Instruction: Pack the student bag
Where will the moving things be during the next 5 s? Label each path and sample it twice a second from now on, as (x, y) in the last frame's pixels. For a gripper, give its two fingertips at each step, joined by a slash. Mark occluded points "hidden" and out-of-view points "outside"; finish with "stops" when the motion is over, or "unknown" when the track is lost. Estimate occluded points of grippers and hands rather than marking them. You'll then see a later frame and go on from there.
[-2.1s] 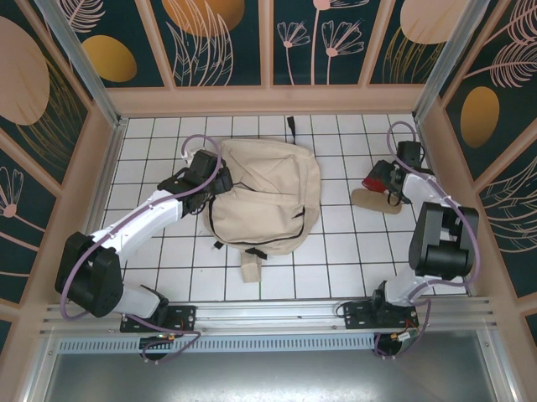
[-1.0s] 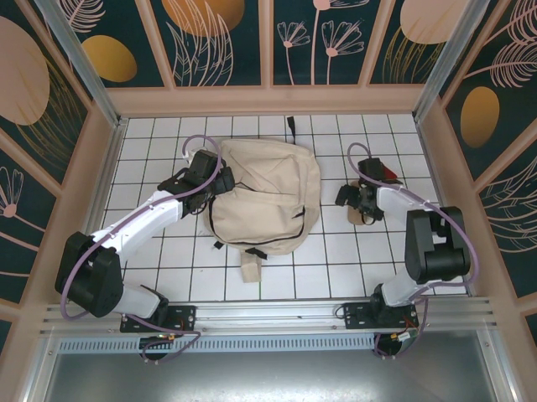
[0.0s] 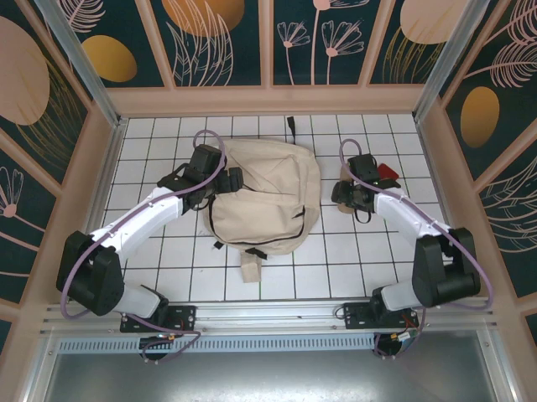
tan oblong case: (347, 188) (305, 190) (294, 194) (292, 196) (281, 202) (276, 205) (276, 201) (272, 194) stops
robot's left gripper: (210, 178)/(236, 176) (233, 169)/(251, 168) (247, 176)/(258, 175) (255, 169)/(255, 169) (254, 157)/(255, 157) (255, 157)/(255, 157) (255, 156)/(255, 156) (255, 157)/(255, 157) (251, 159)/(251, 159) stops
robot's right gripper: (339, 196)/(356, 200) (293, 201)/(308, 201) (289, 205)/(304, 204) (288, 204)/(304, 204) (277, 220)/(292, 217) (271, 220)/(286, 216) (272, 211)/(288, 207) (265, 201)/(281, 198) (260, 194)/(279, 193) (266, 194)/(288, 196) (269, 202)/(277, 205)

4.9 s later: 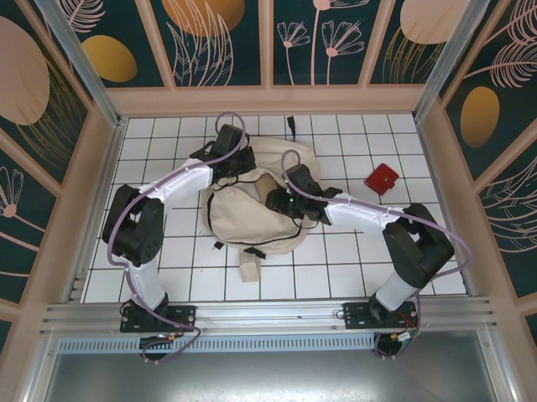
red wallet: (382, 178) (382, 178) (382, 178) (382, 178) (382, 178) (382, 178) hidden (379, 179) (359, 191) (333, 209) (329, 215)
robot's left gripper: (249, 162)/(249, 162) (249, 162)/(249, 162) (247, 163)/(248, 163) (248, 163)/(248, 163) (244, 165)/(244, 165) (226, 172)/(239, 167) (200, 165)/(225, 155) (195, 176)/(223, 166) (196, 176)/(224, 166) (230, 174)/(254, 170) (300, 193)/(311, 193)
robot's right gripper: (269, 202)/(279, 206) (269, 187)/(275, 190) (273, 186)/(276, 187) (266, 189)/(266, 189) (263, 180)/(265, 181) (309, 170)/(327, 177) (377, 165)/(389, 176) (383, 170)/(395, 182) (360, 180)/(373, 187) (329, 210)/(345, 214) (339, 219)/(345, 222)

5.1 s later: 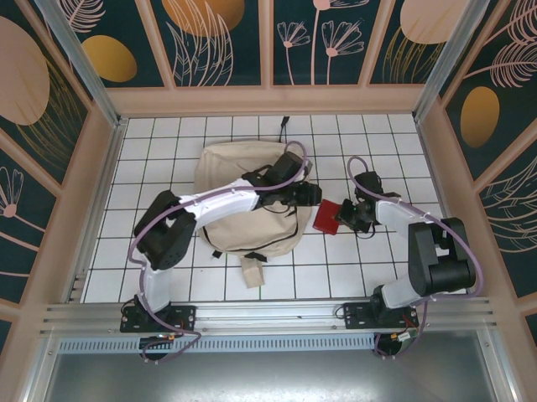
red wallet: (328, 216) (329, 215) (329, 215) (330, 214) (315, 199) (290, 174) (280, 173) (276, 176) (261, 202) (260, 206) (258, 200)
robot's left gripper: (308, 197)/(318, 196) (311, 209)/(321, 208) (316, 211)/(324, 211) (319, 211)/(323, 210) (313, 199)/(313, 199) (273, 169)/(273, 169) (271, 172)/(271, 171) (252, 172)/(264, 165) (206, 191)/(222, 179) stops
robot's right gripper: (339, 220)/(345, 223) (339, 217)/(343, 219) (339, 217)/(343, 219) (339, 216)/(343, 219) (334, 198)/(346, 207) (304, 177)/(315, 186) (284, 167)/(289, 173) (286, 170)/(286, 170) (267, 202)/(268, 203) (264, 203)/(264, 204) (272, 193)/(272, 195)

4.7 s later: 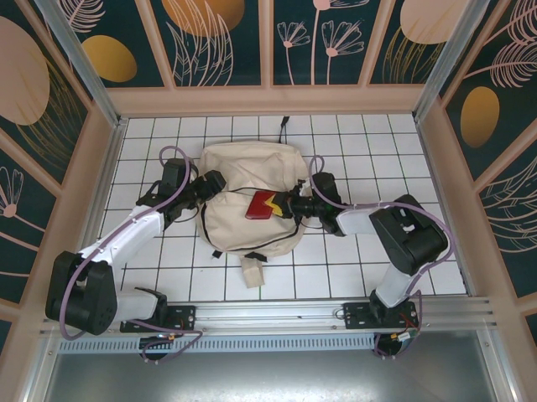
red wallet: (261, 205) (257, 196) (253, 189) (252, 189) (249, 188) (246, 186) (247, 186) (247, 186) (245, 188) stops
robot's left gripper: (204, 192)/(221, 180) (205, 196)/(222, 185) (206, 197)/(223, 185) (206, 197)/(223, 186) (207, 198)/(225, 187) (211, 197)/(227, 188) (226, 171)/(241, 166) (235, 167)/(237, 167) (237, 162)/(237, 162) (237, 166)/(239, 165) (201, 171)/(218, 163)
robot's right gripper: (268, 203)/(269, 204) (268, 189)/(269, 190) (263, 178)/(266, 194) (267, 194)/(270, 197) (259, 192)/(260, 194) (253, 188)/(253, 188) (262, 193)/(263, 195) (263, 194)/(265, 196) (261, 192)/(262, 193) (257, 194)/(258, 195) (253, 187)/(254, 188)

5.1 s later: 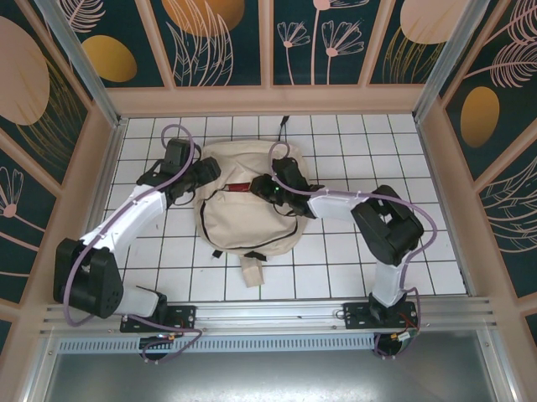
beige backpack: (252, 199) (252, 199) (253, 199) (253, 199) (253, 199) (253, 199) (253, 199) (254, 199) (265, 201) stops
red wallet: (242, 187) (243, 187) (243, 187) (243, 187) (243, 187) (244, 186) (244, 185) (245, 187) (259, 188) (253, 191) (251, 192)
robot's left gripper: (197, 176)/(214, 168) (203, 200)/(220, 192) (212, 202)/(222, 187) (208, 195)/(213, 185) (208, 189)/(210, 185) (212, 179)/(212, 179) (214, 174)/(214, 173) (227, 181)/(227, 181) (247, 187)/(247, 187) (227, 181)/(243, 179) (198, 194)/(213, 185)
robot's right gripper: (252, 186)/(256, 188) (261, 177)/(280, 183) (268, 182)/(288, 189) (270, 182)/(289, 188) (271, 181)/(289, 188) (271, 180)/(289, 187) (237, 168)/(245, 169) (244, 189)/(250, 190) (275, 174)/(283, 176) (263, 180)/(274, 181) (234, 179)/(246, 178)

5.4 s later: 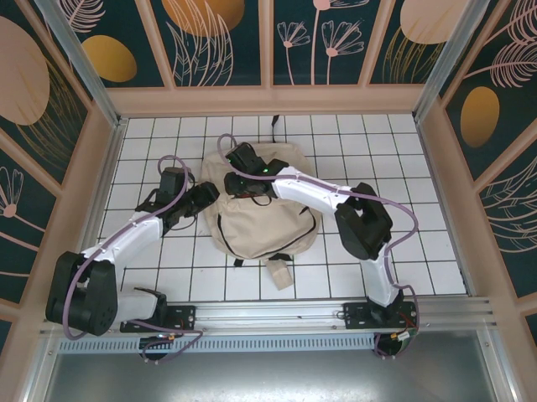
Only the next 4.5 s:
robot's left gripper: (204, 200)/(215, 192) (201, 201)/(213, 193) (204, 201)/(216, 192) (215, 200)/(222, 195) (217, 195)/(217, 195) (217, 194)/(217, 194) (204, 194)/(213, 189) (219, 195)/(227, 189) (230, 203)/(234, 201) (232, 202)/(236, 200)
robot's right gripper: (231, 185)/(241, 184) (235, 189)/(238, 188) (236, 181)/(236, 181) (236, 183)/(236, 183) (245, 181)/(245, 181) (254, 179)/(254, 179) (243, 181)/(243, 181) (237, 182)/(237, 182) (242, 186)/(242, 186) (250, 179)/(250, 179)

